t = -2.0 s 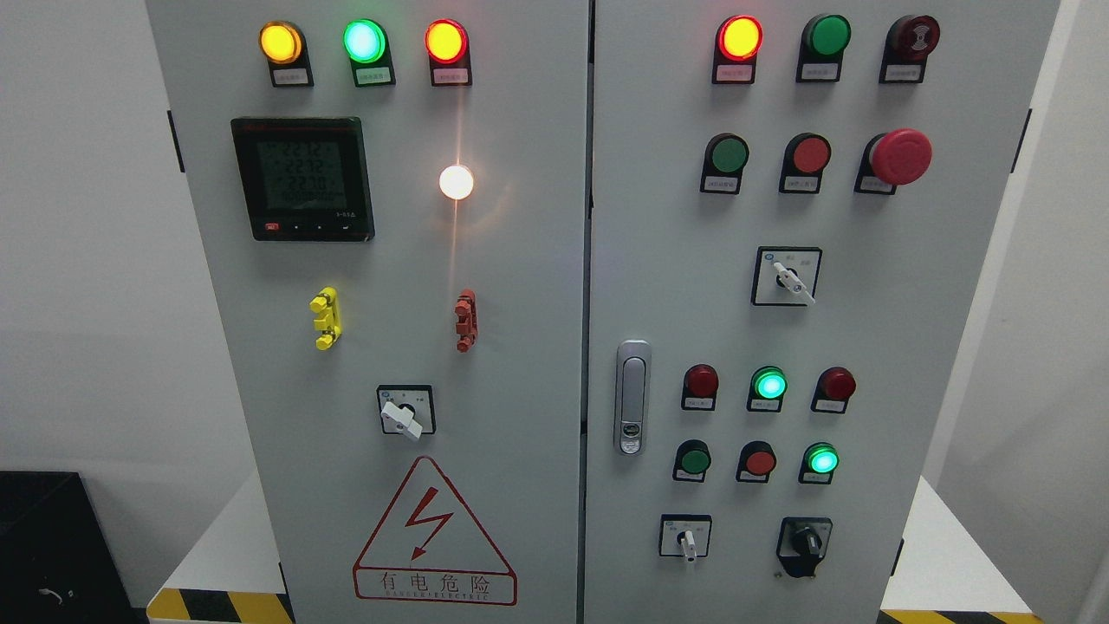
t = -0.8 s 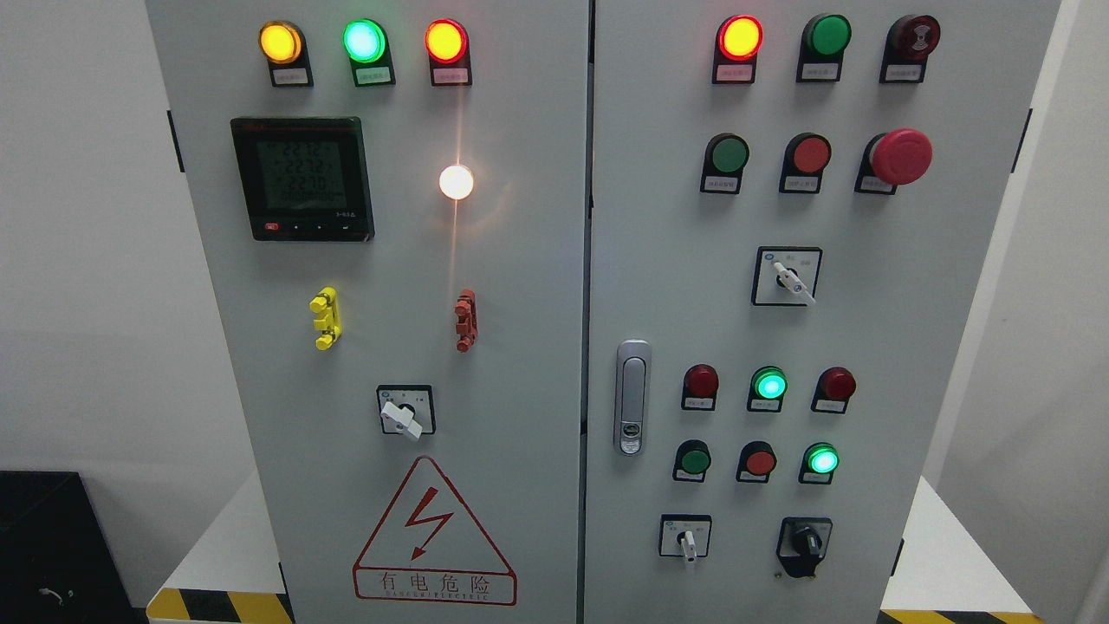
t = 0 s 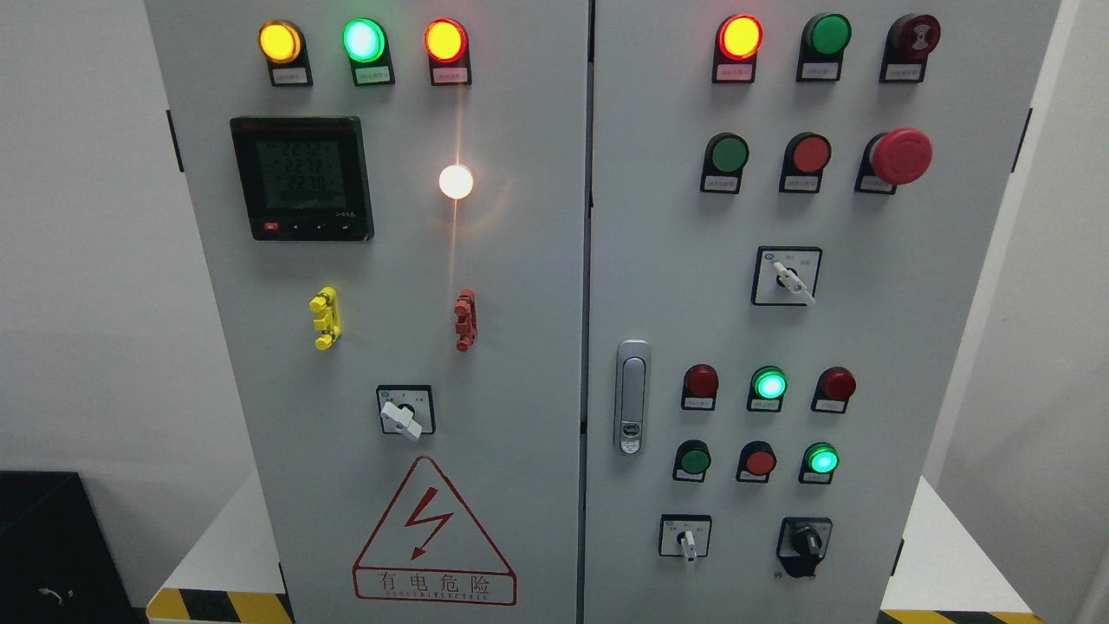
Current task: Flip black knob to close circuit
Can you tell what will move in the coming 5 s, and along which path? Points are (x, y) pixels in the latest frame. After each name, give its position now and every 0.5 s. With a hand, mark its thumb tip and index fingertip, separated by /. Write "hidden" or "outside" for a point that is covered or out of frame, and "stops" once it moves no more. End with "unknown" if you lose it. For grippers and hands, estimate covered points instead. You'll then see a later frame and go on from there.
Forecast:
right robot hand: outside outside outside outside outside outside (772, 615)/(838, 611) (774, 592)/(842, 590) (778, 578)/(846, 576) (781, 564)/(849, 562) (783, 562)/(851, 558)

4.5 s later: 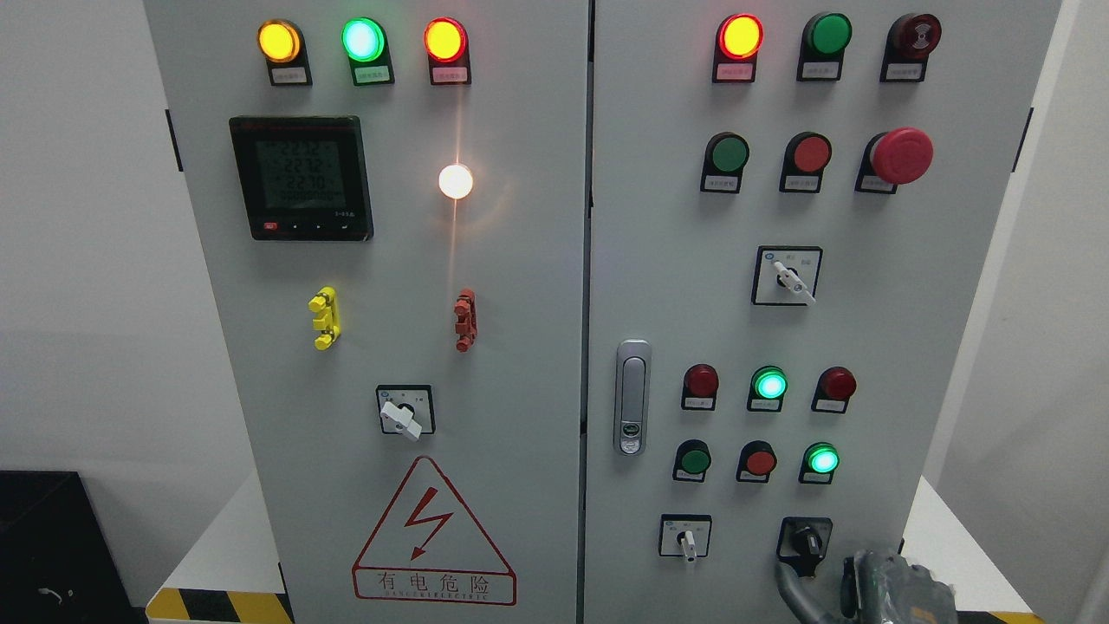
right robot hand: (782, 563)/(849, 562) (783, 562)/(851, 558) (788, 560)/(857, 558) (792, 562)/(863, 559) (796, 564)/(868, 559) (802, 564)/(873, 557) (807, 565)/(877, 556) (811, 565)/(881, 554) (812, 565)/(881, 553) (810, 564)/(879, 551) (803, 561)/(873, 553)

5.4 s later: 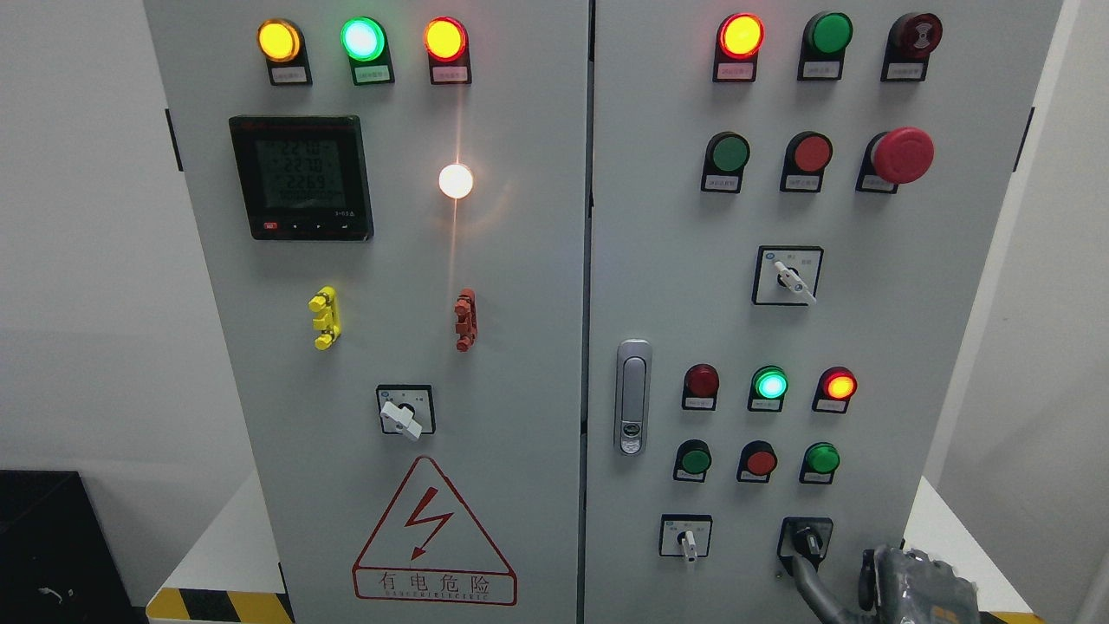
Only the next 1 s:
right robot hand: (797, 558)/(868, 555) (800, 576)/(857, 590) outside

